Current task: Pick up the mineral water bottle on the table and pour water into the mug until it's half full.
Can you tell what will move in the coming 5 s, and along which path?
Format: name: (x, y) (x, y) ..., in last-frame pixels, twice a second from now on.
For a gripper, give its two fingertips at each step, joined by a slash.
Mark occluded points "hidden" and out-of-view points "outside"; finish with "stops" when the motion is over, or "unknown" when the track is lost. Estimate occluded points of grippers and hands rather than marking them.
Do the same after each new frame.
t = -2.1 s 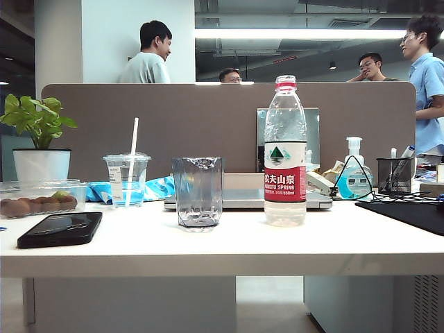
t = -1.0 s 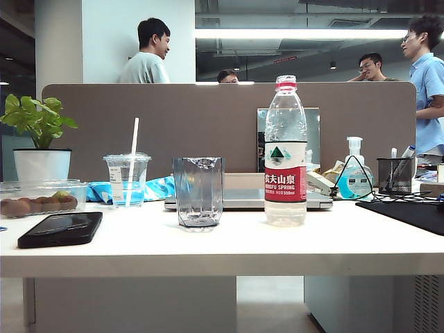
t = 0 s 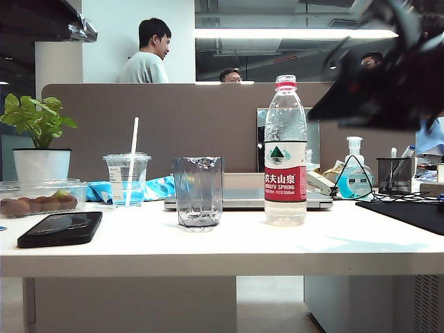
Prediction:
clear water bottle with red label: (285, 153) (285, 153) (285, 153) (287, 152) (285, 122) (280, 118) (284, 139) (283, 140) (275, 137) (275, 132) (275, 127)
robot's left gripper: (94, 35)/(94, 35) (77, 25)/(77, 25) (70, 23)/(70, 23) stops
robot's right gripper: (315, 119)/(347, 123) (284, 152)/(326, 153) (266, 167)/(305, 168) (272, 166)/(295, 166) (286, 145)/(303, 131) (289, 129)/(299, 108) (293, 161)/(298, 139) (294, 158)/(294, 135) (289, 157)/(285, 134) (290, 151)/(284, 128) (290, 142)/(284, 118)

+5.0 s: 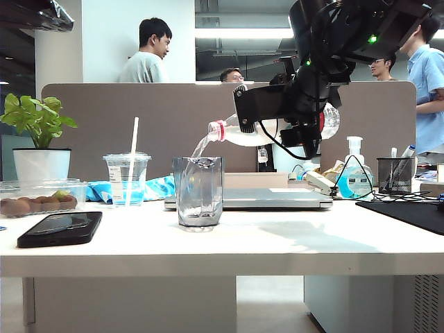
clear water bottle with red label: (275, 126) (279, 126) (279, 125) (278, 129) (275, 139) (272, 148) (270, 153) stops
robot's right gripper: (290, 142)/(284, 119) (294, 140)/(287, 117) (295, 138)/(286, 115) (292, 144)/(289, 120) (254, 147)/(273, 136) (258, 163)/(281, 165) (250, 167)/(289, 169) (279, 144)/(324, 147) (373, 114)/(375, 114) (443, 117)/outside outside

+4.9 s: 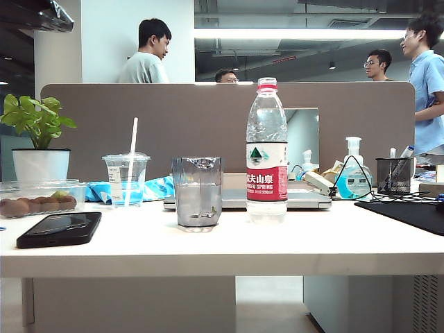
robot's left gripper: (69, 26)/(69, 26) (69, 26)/(69, 26) (70, 26)/(70, 26) (69, 26)/(69, 26) (70, 27)/(70, 27) (69, 26)/(69, 26) (69, 26)/(69, 26) (61, 22)/(61, 22) outside outside outside

